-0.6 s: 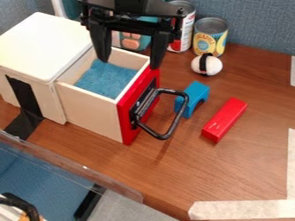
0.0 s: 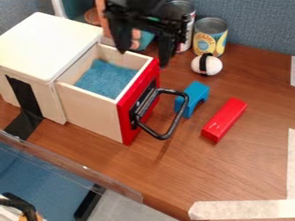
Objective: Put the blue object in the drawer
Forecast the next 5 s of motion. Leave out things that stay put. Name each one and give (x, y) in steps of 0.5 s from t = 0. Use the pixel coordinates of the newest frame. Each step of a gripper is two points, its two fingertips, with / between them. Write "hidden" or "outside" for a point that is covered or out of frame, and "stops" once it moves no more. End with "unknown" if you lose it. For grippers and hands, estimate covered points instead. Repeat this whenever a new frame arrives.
blue arch block: (192, 99) (192, 99) (192, 99) (192, 99) (192, 99) (192, 99) (192, 99) (191, 99) (188, 99) (180, 83) (168, 57)
black robot gripper: (122, 52)/(163, 66) (155, 52)/(190, 68) (188, 52)/(218, 69) (201, 62)/(228, 77) (194, 68)/(220, 83) (184, 71)/(211, 86) (185, 75)/(212, 90) (181, 84)/(208, 99) (180, 92)/(202, 104) (172, 80)/(192, 89) (157, 54)/(182, 60)

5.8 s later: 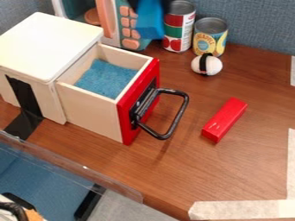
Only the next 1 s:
blue arch block: (150, 16) (129, 29) (115, 46)
black robot gripper: (135, 13)/(165, 15) (114, 28)/(144, 30) (101, 47)/(130, 48)

